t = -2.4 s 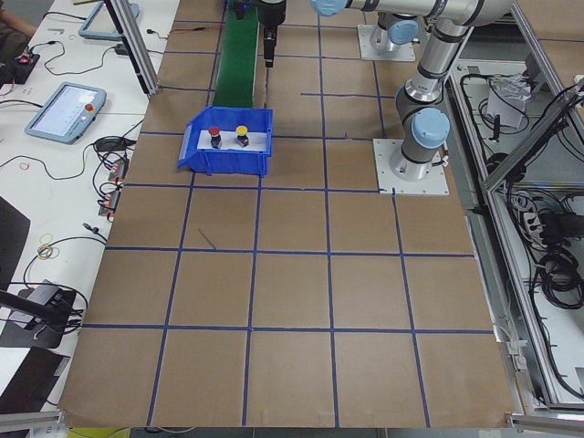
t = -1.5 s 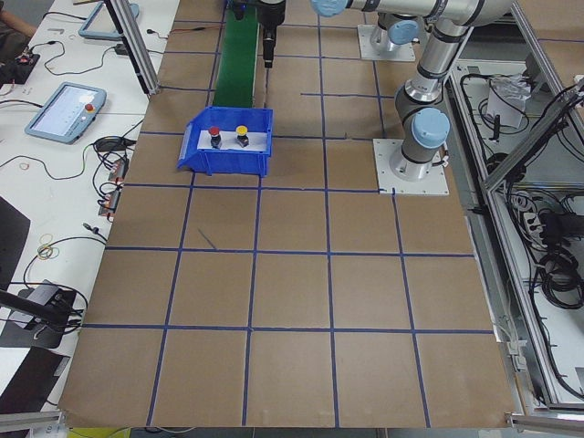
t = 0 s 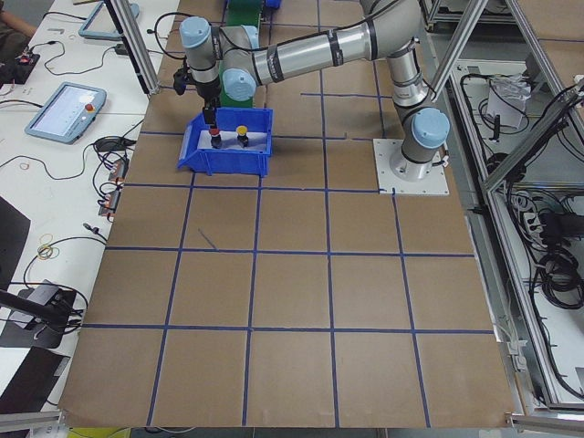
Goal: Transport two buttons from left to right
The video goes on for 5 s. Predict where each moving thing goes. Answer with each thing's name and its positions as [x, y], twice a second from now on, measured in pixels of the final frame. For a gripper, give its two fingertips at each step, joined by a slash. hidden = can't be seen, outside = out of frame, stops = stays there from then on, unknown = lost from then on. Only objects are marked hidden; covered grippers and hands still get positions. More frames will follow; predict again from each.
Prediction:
red push button: [215, 137] [215, 137] [215, 137] [215, 135] [215, 126] [215, 117] [217, 108] [222, 98] [226, 89] stops
robot's left gripper: [214, 130]/[217, 110] [210, 140]/[212, 121] [210, 144]/[212, 125] [214, 145]/[215, 126] [215, 141]/[216, 133] [210, 133]/[211, 126] [222, 102]/[222, 95] [231, 78]/[231, 71] [228, 83]/[228, 77] stops

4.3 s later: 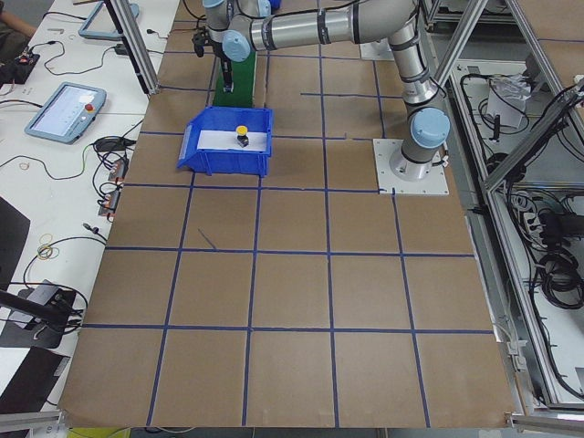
robot's left gripper: [229, 85]/[228, 78] [228, 87]/[228, 80] [230, 90]/[229, 80] [228, 86]/[226, 69] [217, 89]/[216, 70] [216, 121]/[217, 101] [230, 135]/[230, 116] [239, 138]/[236, 120] [243, 140]/[240, 123] stops

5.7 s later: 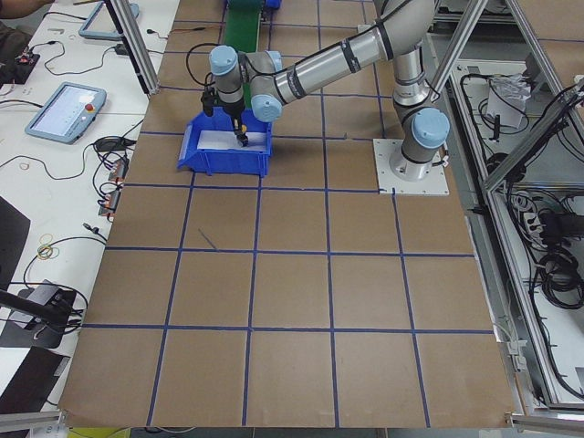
yellow push button: [242, 135] [241, 116] [238, 101] [234, 90] [230, 80] [227, 85] [225, 90] [224, 90] [224, 87] [225, 85] [225, 82]
robot's left gripper: [240, 136]/[239, 128] [237, 121]/[236, 112] [236, 90]/[235, 81] [231, 75]/[229, 65] [226, 84]/[225, 75] [222, 92]/[220, 83] [221, 93]/[219, 82] [222, 89]/[220, 69] [237, 78]/[238, 60] [263, 78]/[263, 58] [286, 78]/[284, 59]

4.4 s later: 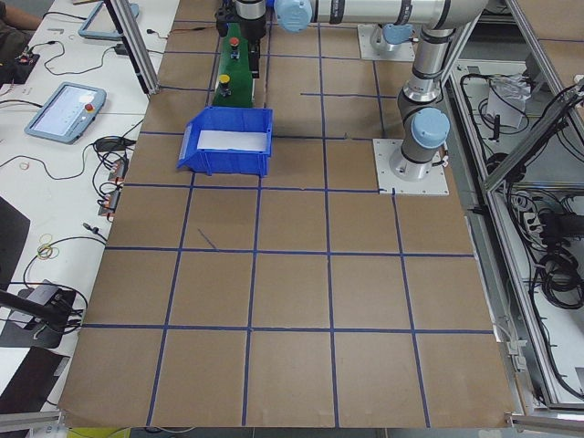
red push button: [235, 48] [235, 46] [235, 44] [235, 42] [235, 40] [236, 38] [236, 36] [236, 34] [236, 32] stops
yellow push button: [224, 85] [225, 82] [226, 80] [226, 78] [226, 75] [227, 73] [227, 71] [227, 69] [228, 67] [228, 64] [228, 62]
robot's left gripper: [259, 78]/[259, 59] [285, 77]/[283, 58] stops
robot's right gripper: outside outside [234, 3]/outside [237, 9]/outside [237, 10]/outside [236, 9]/outside [236, 8]/outside [236, 9]/outside [237, 7]/outside [242, 5]/outside [245, 5]/outside

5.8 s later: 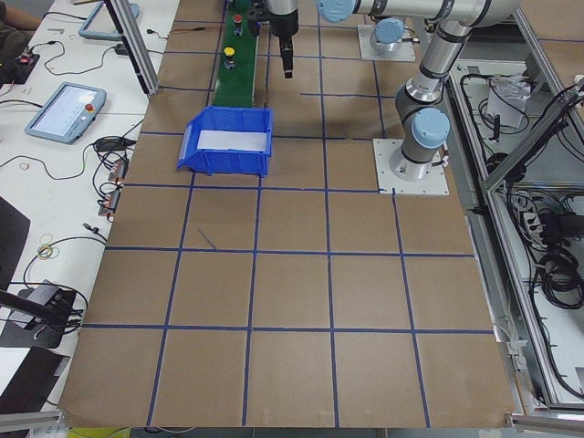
red push button: [237, 25] [238, 23] [238, 21] [238, 19] [239, 17] [239, 15] [239, 13] [240, 11] [240, 8] hidden hidden
yellow push button: [229, 58] [230, 55] [230, 53] [230, 51] [230, 49] [231, 47] [231, 45] [231, 43] [232, 41] stops
robot's right gripper: [252, 12]/[233, 9] [254, 11]/[235, 9] [253, 9]/[234, 7] [246, 7]/[227, 5] [246, 10]/[227, 8] [248, 11]/[229, 10] [248, 11]/[229, 10] [248, 12]/[229, 10] [244, 11]/[234, 10] [240, 6]/[233, 5] outside

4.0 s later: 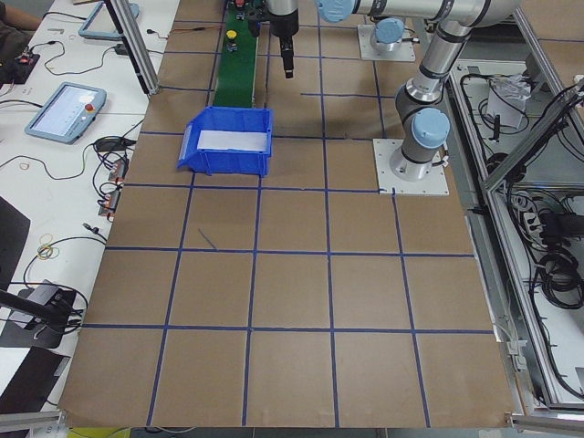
yellow push button: [232, 41] [232, 39] [232, 37] [232, 35] [232, 34] [233, 32] [233, 30] [234, 28] [234, 26] stops
robot's right gripper: [243, 11]/[234, 10] [240, 5]/[233, 4] outside outside outside outside outside outside outside outside [251, 5]/[232, 3]

